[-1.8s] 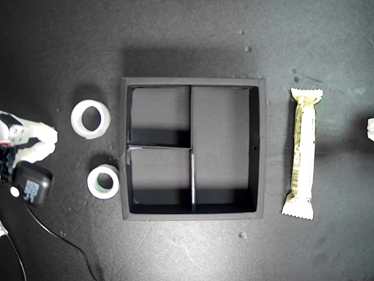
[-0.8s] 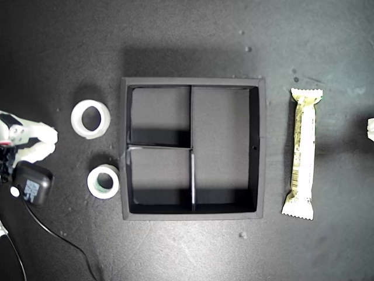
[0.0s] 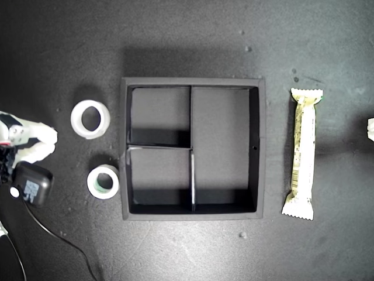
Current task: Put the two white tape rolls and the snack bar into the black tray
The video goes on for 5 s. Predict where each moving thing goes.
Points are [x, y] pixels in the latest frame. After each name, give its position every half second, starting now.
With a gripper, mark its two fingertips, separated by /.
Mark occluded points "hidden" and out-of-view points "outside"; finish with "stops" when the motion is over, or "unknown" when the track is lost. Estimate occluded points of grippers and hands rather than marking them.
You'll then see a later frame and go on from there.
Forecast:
larger white tape roll: [91, 119] [91, 119] [91, 119] [91, 119] [91, 119] [91, 116] [93, 108] [95, 100] [117, 103] [139, 106] [157, 109]
yellow-green wrapped snack bar: [303, 154] [303, 154] [303, 154] [303, 154] [303, 154] [303, 154] [303, 154] [303, 154] [305, 156] [307, 157] [312, 162]
robot's left gripper: [45, 145]/[45, 144] [45, 145]/[45, 144] [46, 153]/[46, 152] [57, 150]/[58, 145] [71, 144]/[76, 133] [75, 135]/[83, 122] [70, 119]/[71, 117] [91, 113]/[92, 111] [136, 115]/[137, 113] [145, 114]/[146, 113] [151, 122]/[152, 121]
robot's right gripper: [368, 134]/[368, 133] [368, 134]/[368, 133] [369, 129]/[369, 129] [358, 125]/[358, 125] [357, 123]/[357, 123] [359, 126]/[359, 125] [364, 124]/[364, 120] [365, 138]/[360, 124] [324, 168]/[310, 160] [299, 168]/[287, 163] [307, 177]/[303, 175]

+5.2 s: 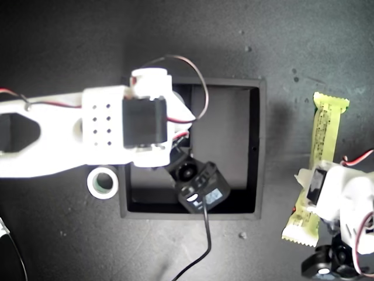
smaller white tape roll: [103, 181] [103, 181] [103, 181] [104, 181] [105, 181] [93, 179] [109, 190] [161, 191] [153, 187] stops
yellow-green wrapped snack bar: [318, 169] [259, 176] [235, 180] [217, 159] [213, 155] stops
robot's left gripper: [151, 125]/[153, 122] [124, 127]/[132, 117] [79, 195]/[88, 182] [94, 204]/[102, 191] [96, 204]/[104, 191] [89, 191]/[91, 187] [98, 200]/[101, 197] [148, 203]/[150, 200] [136, 201]/[146, 189] [44, 152]/[44, 152] [49, 139]/[49, 139]
robot's right gripper: [313, 183]/[309, 182] [249, 192]/[245, 190] [229, 197]/[222, 194] [246, 200]/[216, 190] [272, 214]/[246, 206] [319, 234]/[319, 234] outside outside [357, 156]/[357, 155] [364, 142]/[364, 141] [368, 147]/[368, 146]

